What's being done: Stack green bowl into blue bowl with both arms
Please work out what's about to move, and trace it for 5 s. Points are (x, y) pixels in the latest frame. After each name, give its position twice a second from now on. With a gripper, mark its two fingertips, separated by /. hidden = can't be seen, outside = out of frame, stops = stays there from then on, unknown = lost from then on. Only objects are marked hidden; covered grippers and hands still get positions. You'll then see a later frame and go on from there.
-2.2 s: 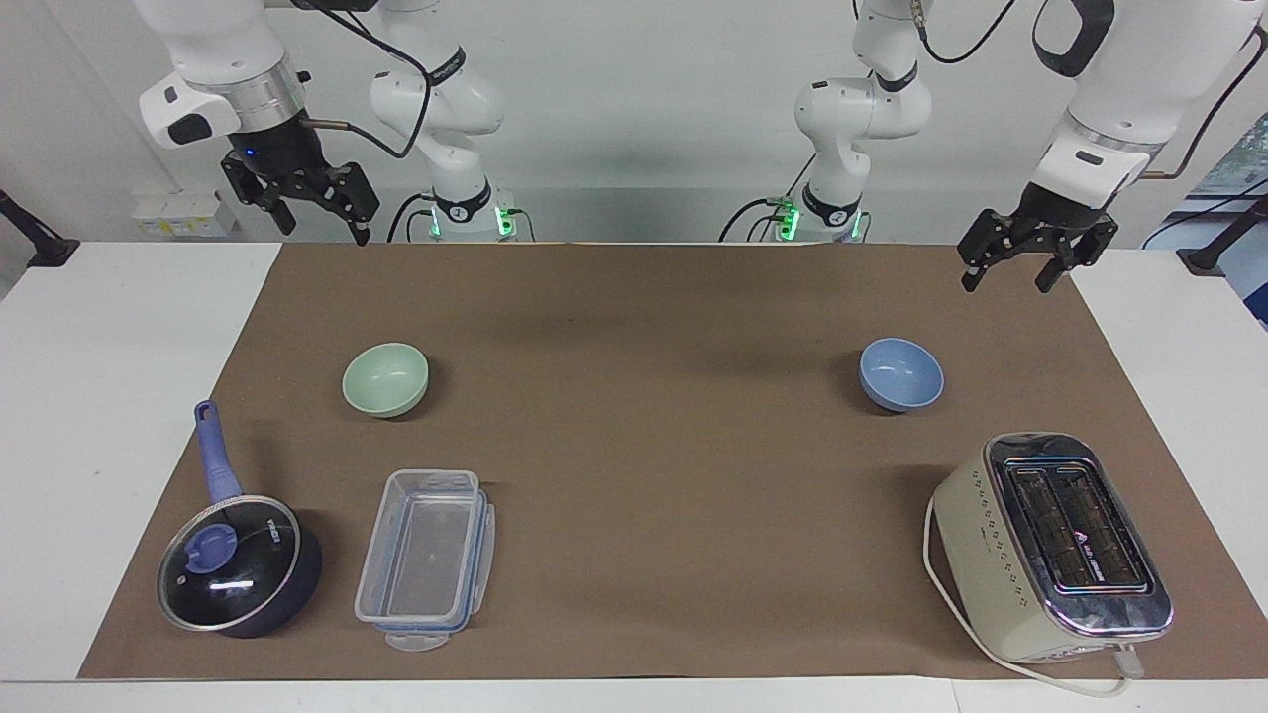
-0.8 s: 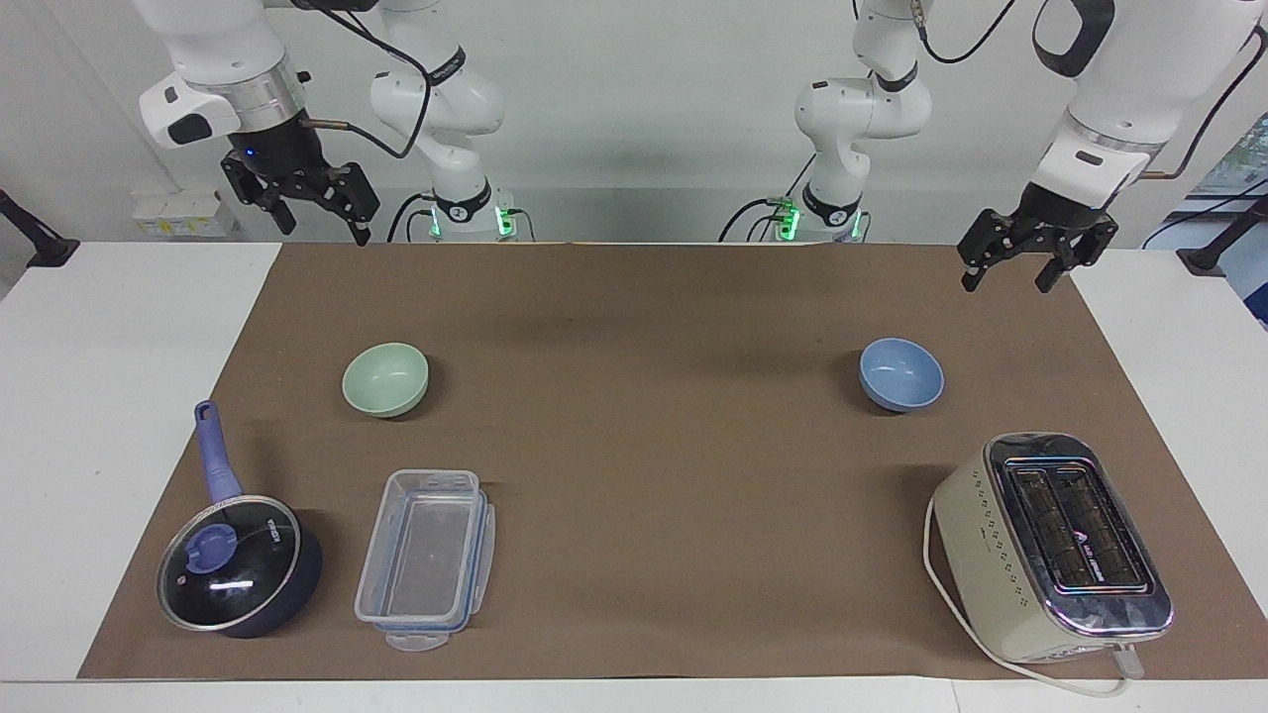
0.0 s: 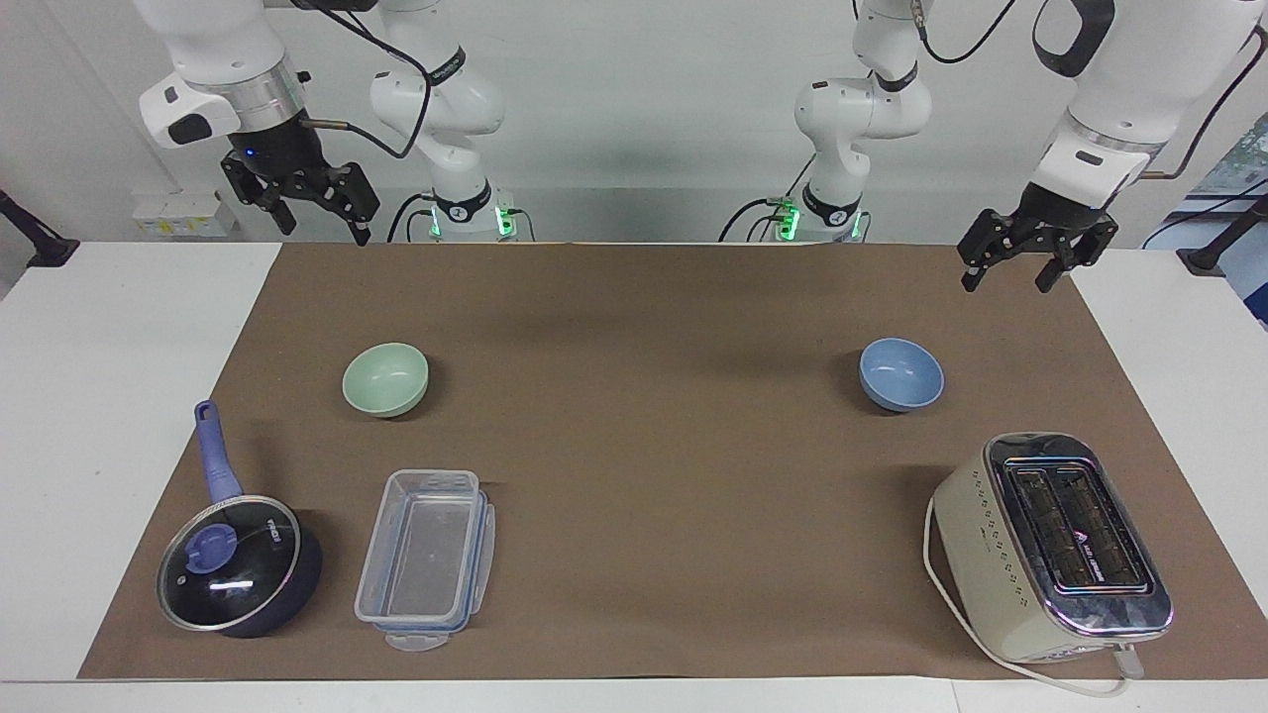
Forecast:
blue bowl: (901, 374) (901, 374) (901, 374) (901, 374) (901, 374) (900, 374) (894, 374) (874, 376) (835, 371) (787, 362) (707, 357)
robot's left gripper: (972, 285)/(1041, 284) (943, 283)/(1013, 285) (940, 296)/(1005, 299) (927, 323)/(984, 328) (931, 361)/(984, 363) (905, 376)/(952, 377) (901, 379)/(927, 379) (921, 382)/(924, 383) (884, 382)/(886, 383) (797, 370)/(800, 371) (735, 368)/(737, 368)

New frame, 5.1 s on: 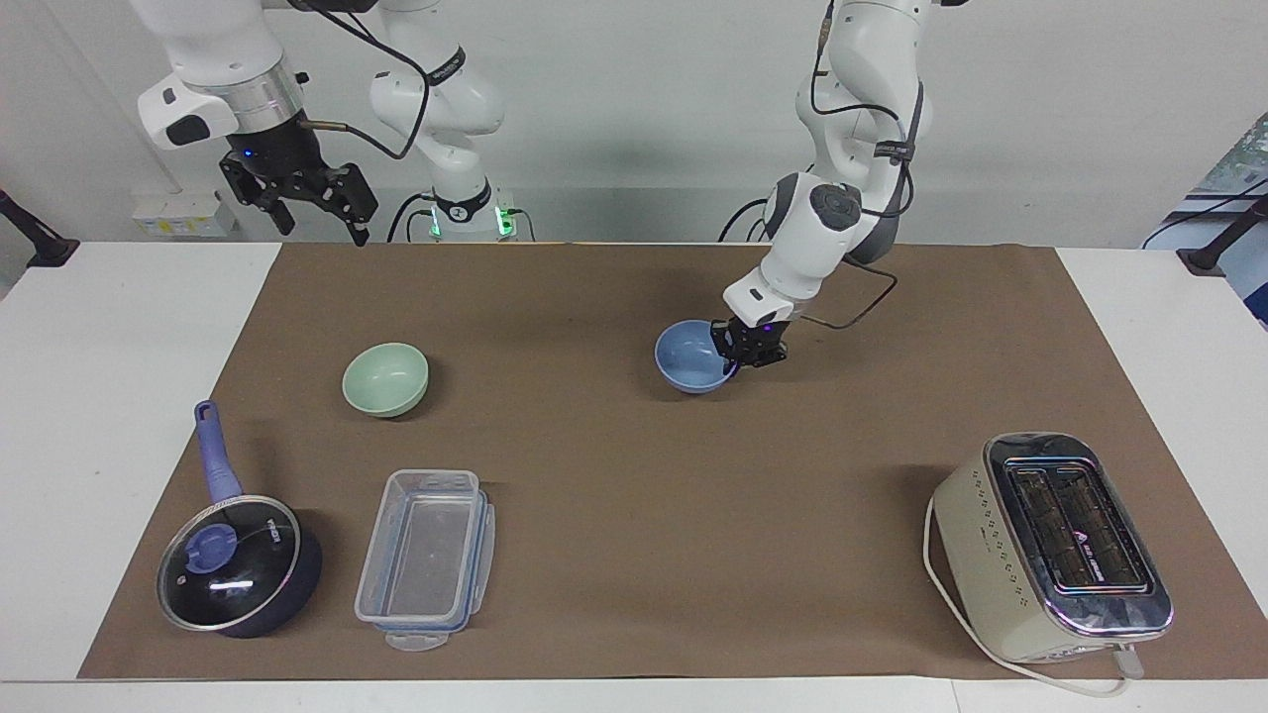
green bowl: (384, 378) (384, 378) (384, 378) (384, 378) (384, 378) (384, 378) (386, 376) (401, 373) (423, 371) (508, 352) (615, 329)
robot's left gripper: (731, 370)/(733, 371) (725, 377)/(762, 387) (801, 385)/(855, 393) (901, 363)/(963, 368) (976, 340)/(1039, 340) (962, 305)/(1027, 304) (975, 275)/(1043, 274) (982, 275)/(1050, 272) stops
robot's right gripper: (291, 229)/(360, 239) (286, 229)/(355, 240) (278, 239)/(346, 250) (290, 275)/(351, 283) (306, 337)/(361, 343) (325, 368)/(373, 373) (345, 372)/(365, 374) (349, 372)/(352, 372) (398, 370)/(401, 370) (492, 350)/(495, 350) (588, 322)/(591, 322)

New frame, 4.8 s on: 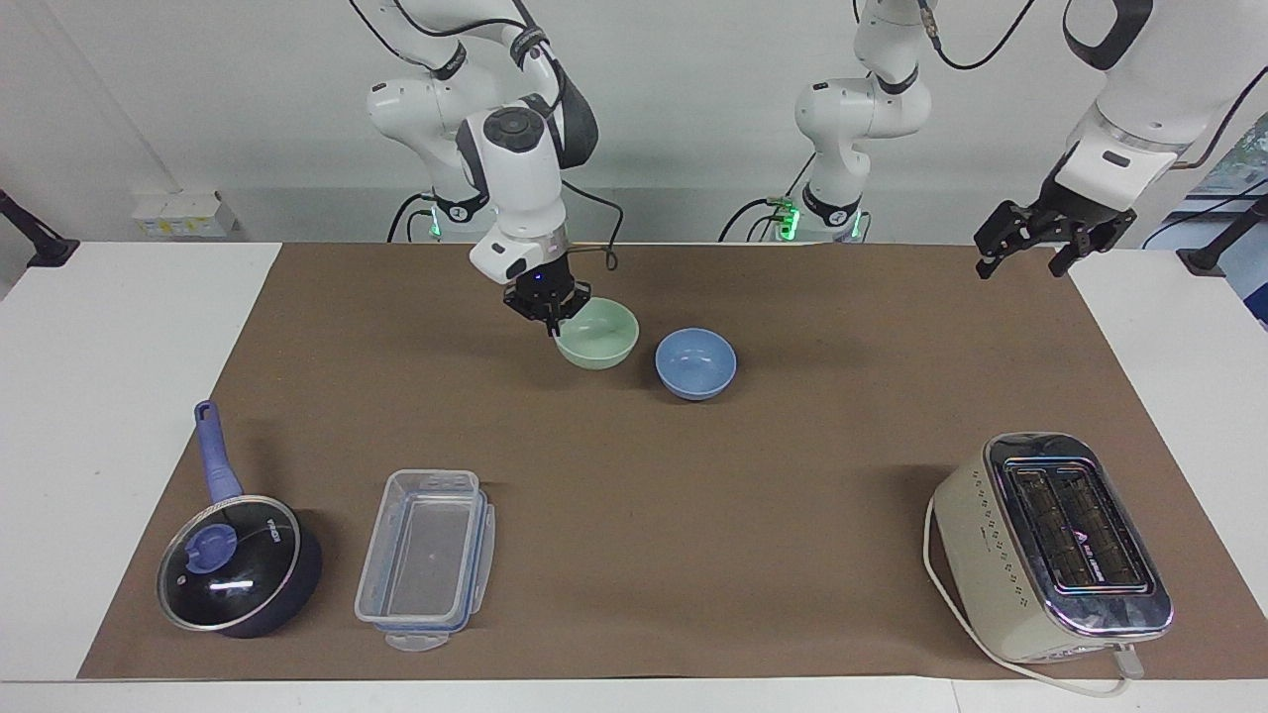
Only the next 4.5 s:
green bowl: (596, 333) (639, 323) (674, 327) (690, 338) (697, 345) (697, 349) stops
robot's right gripper: (551, 333)/(553, 333) (620, 320)/(623, 320) (647, 330)/(649, 331) (655, 340)/(657, 340) (657, 344)/(659, 344) (652, 345)/(662, 345) (630, 337)/(680, 338) (516, 318)/(572, 324) (363, 296)/(423, 307) (318, 262)/(385, 276)

